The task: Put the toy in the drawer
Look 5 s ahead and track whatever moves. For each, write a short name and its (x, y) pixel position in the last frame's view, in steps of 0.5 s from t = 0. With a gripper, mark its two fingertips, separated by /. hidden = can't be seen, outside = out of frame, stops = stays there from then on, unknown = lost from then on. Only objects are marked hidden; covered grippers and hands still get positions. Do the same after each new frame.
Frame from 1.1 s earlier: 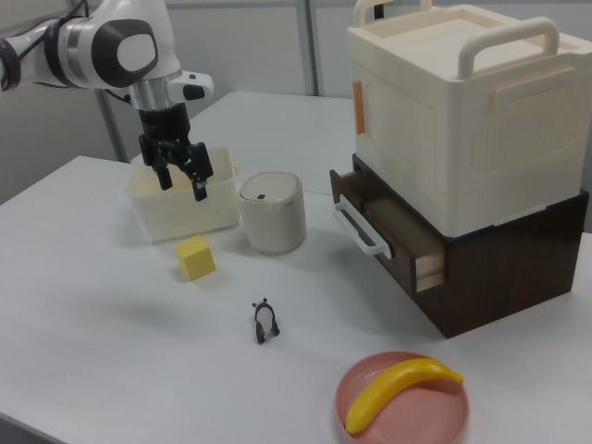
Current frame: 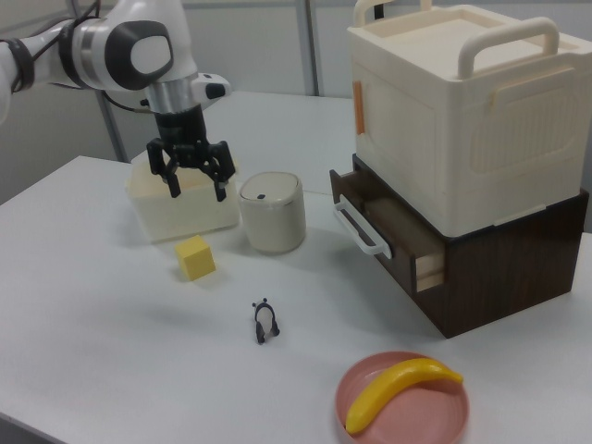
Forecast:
black and white toy panda: (265, 320) (265, 320) (265, 320) (265, 320) (265, 320) (267, 314) (284, 258) (301, 202) (313, 163) hidden hidden
gripper: (221, 199)/(179, 196) (252, 245)/(208, 249) (276, 276)/(238, 283) (276, 293)/(238, 300) (278, 306)/(246, 312) (271, 311)/(254, 314) (277, 295)/(262, 299) (293, 215)/(278, 219) (333, 141)/(318, 148) (376, 159)/(364, 166) (379, 160)/(338, 182)

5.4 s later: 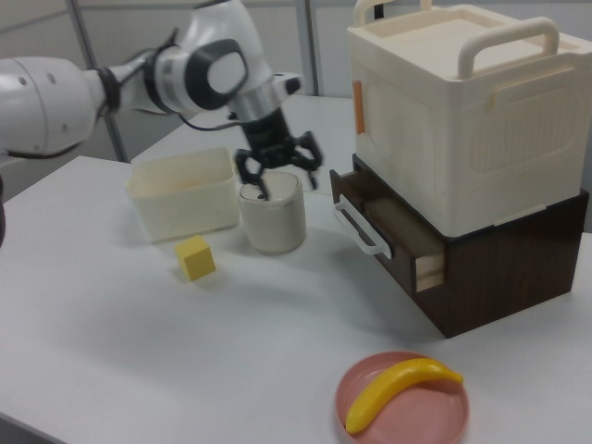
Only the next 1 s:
gripper: (316, 188)/(272, 198) (253, 199)/(217, 193) (234, 189)/(199, 180)

